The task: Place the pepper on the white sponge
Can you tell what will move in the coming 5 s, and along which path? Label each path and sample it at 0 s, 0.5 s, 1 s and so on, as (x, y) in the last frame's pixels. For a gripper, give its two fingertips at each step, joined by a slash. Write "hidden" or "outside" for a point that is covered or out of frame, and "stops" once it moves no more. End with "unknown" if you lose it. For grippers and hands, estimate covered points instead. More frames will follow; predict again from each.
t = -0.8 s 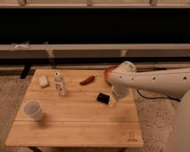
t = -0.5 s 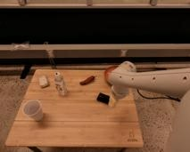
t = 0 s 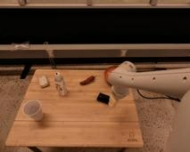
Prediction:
red chili pepper: (88, 80) (88, 80) (88, 80) (88, 80) (88, 80) (88, 80) (87, 80) (85, 76) (82, 73) (78, 70) (64, 74)
white labeled bottle: (60, 84) (60, 84) (60, 84) (60, 84) (60, 84) (60, 84) (60, 84) (60, 84) (60, 84) (60, 84) (52, 92)
robot's right gripper: (126, 96)/(111, 108) (126, 96)/(111, 108) (126, 96)/(111, 108) (126, 95)/(111, 108) (114, 86)/(103, 100) (97, 77)/(90, 92) (89, 75)/(86, 89) (87, 77)/(85, 87) (86, 77)/(85, 78) (76, 74)/(76, 75) (61, 79)/(61, 80)

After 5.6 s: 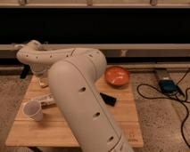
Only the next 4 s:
red chili pepper: (46, 78) (43, 78) (40, 78) (39, 78) (41, 77) (40, 78) hidden hidden (41, 80)
robot's right gripper: (47, 82)/(47, 83) (46, 82)/(46, 83) (39, 82)/(39, 83) (37, 81)/(37, 82) (37, 80)/(37, 81) (37, 80)/(37, 83) (36, 75)/(38, 88) (37, 72)/(40, 89) (38, 73)/(41, 89)

